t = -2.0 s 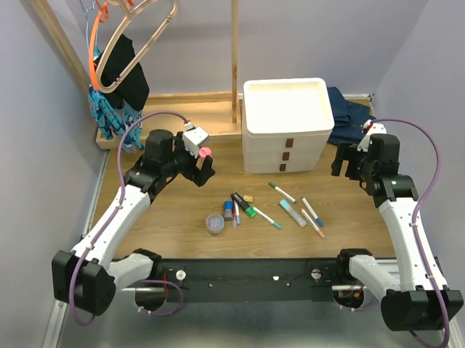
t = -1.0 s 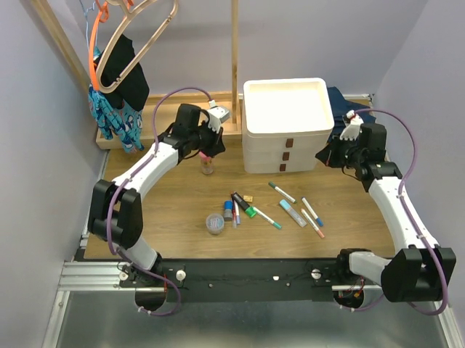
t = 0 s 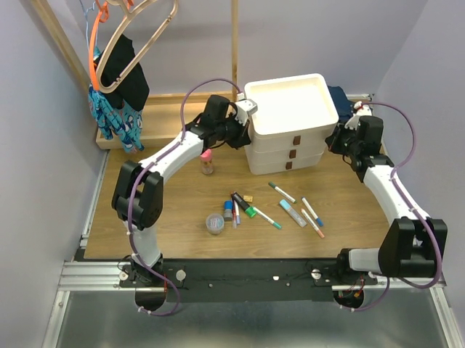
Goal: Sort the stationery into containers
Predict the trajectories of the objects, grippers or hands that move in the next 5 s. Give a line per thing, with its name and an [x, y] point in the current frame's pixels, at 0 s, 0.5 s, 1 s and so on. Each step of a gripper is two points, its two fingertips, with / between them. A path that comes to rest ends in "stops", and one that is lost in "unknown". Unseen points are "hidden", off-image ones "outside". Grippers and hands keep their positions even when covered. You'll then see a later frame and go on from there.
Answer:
white three-drawer organizer: [290, 123] [294, 124] [296, 124] [296, 124] [296, 124] [296, 124] [296, 124] [296, 124] [296, 128] [296, 131] [296, 132]
robot's left gripper: [251, 142]/[251, 142] [264, 151]/[264, 151] [253, 157]/[261, 164] [239, 166]/[251, 174] [233, 164]/[245, 172] [231, 163]/[243, 171] [231, 163]/[242, 170] [230, 164]/[242, 172] [227, 163]/[239, 170] [226, 165]/[238, 172] [225, 166]/[237, 174]
robot's right gripper: [328, 139]/[328, 139] [338, 131]/[338, 131] [342, 161]/[346, 170] [323, 167]/[323, 177] [307, 163]/[306, 169] [305, 163]/[305, 169] [302, 165]/[302, 166] [303, 165]/[303, 165] [307, 178]/[307, 178] [313, 186]/[313, 186] [317, 189]/[317, 189]

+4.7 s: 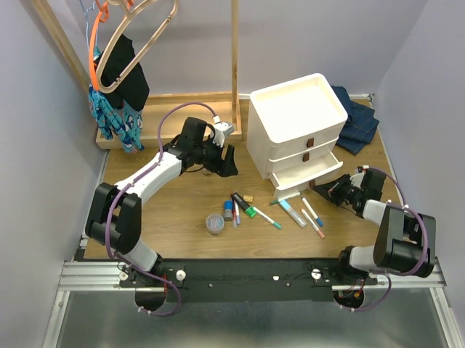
robot's left gripper: [226, 165]/[238, 172] [224, 167]/[236, 175] [225, 163]/[236, 173] [209, 159]/[221, 172] [192, 168]/[206, 180] [186, 166]/[201, 178] [173, 166]/[190, 177] [172, 172]/[189, 182] stops
robot's right gripper: [315, 188]/[315, 188] [318, 191]/[318, 191] [321, 185]/[326, 192] [313, 178]/[318, 179] [283, 178]/[287, 173] [241, 181]/[241, 173] [246, 196]/[244, 189] [247, 202]/[245, 196] stops

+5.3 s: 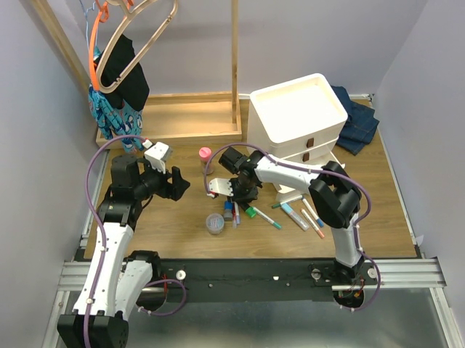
small tan eraser: hidden hidden [249, 199] hidden hidden hidden hidden hidden hidden [292, 174] hidden
robot's right gripper: [249, 202]/[248, 197] [249, 200]/[249, 198] [258, 199]/[257, 193] [253, 205]/[251, 194] [249, 205]/[248, 197] [248, 199]/[247, 196] [267, 186]/[267, 182] [294, 175]/[294, 172] [298, 184]/[297, 174] [271, 178]/[273, 167] [226, 205]/[236, 195]

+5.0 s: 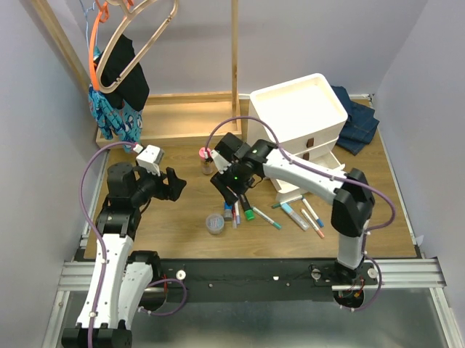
blue and grey glue stick: [228, 210] [228, 210] [228, 210] [230, 211] [231, 211] [243, 196] hidden hidden hidden hidden hidden
robot's left gripper: [167, 174]/[185, 180] [149, 170]/[171, 174] [147, 170]/[168, 173] [148, 170]/[169, 173] [148, 170]/[169, 173] [155, 169]/[175, 174] [161, 167]/[180, 172] [163, 165]/[181, 171] [163, 164]/[181, 169] [164, 164]/[182, 169] [175, 149]/[191, 157]
robot's right gripper: [228, 205]/[238, 194] [222, 204]/[230, 200] [225, 205]/[233, 202] [225, 208]/[233, 205] [225, 210]/[230, 208] [234, 193]/[239, 189] [265, 181]/[267, 174] [282, 177]/[281, 170] [294, 180]/[293, 174] [299, 181]/[295, 170] [301, 178]/[306, 170]

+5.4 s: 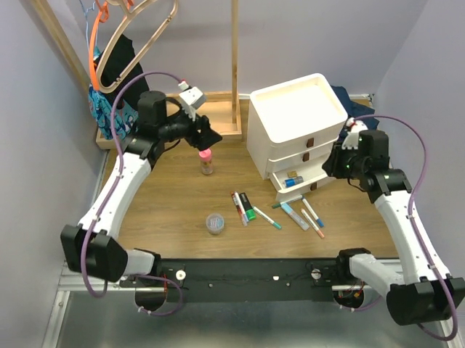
white three-drawer organizer: [296, 133] [296, 133] [296, 132] [296, 131] [295, 129] [294, 126] stops
blue and grey glue stick: [294, 181] [294, 180] [293, 179] [293, 178] [289, 173] hidden hidden hidden hidden hidden hidden
robot's left gripper: [210, 124]/[222, 136] [230, 123]/[240, 133] [235, 128]/[245, 136] [238, 127]/[248, 135] [243, 129]/[253, 138] [244, 129]/[253, 138] [242, 128]/[252, 138] [239, 128]/[249, 139] stops
robot's right gripper: [323, 166]/[328, 166] [342, 192]/[342, 192] [330, 187]/[330, 187] [326, 175]/[326, 175] [316, 171]/[316, 171] [313, 163]/[313, 163] [305, 162]/[305, 162] [308, 149]/[309, 154] stops

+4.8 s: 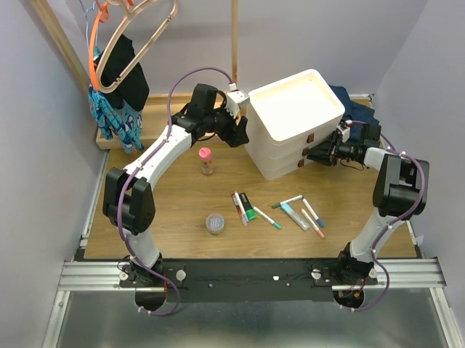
robot's left gripper: [239, 129]/[249, 140] [240, 129]/[250, 141] [240, 130]/[250, 141] [241, 131]/[251, 142] [241, 132]/[251, 144] [241, 133]/[251, 145] [241, 133]/[251, 145] [241, 133]/[251, 145] [241, 134]/[251, 146] [240, 135]/[251, 147] [239, 138]/[249, 150]
robot's right gripper: [307, 152]/[307, 156] [306, 156]/[306, 156] [305, 160]/[305, 160] [305, 156]/[306, 160] [306, 152]/[306, 155] [305, 155]/[305, 155] [311, 163]/[311, 163] [322, 171]/[322, 171] [328, 175]/[328, 175] stops

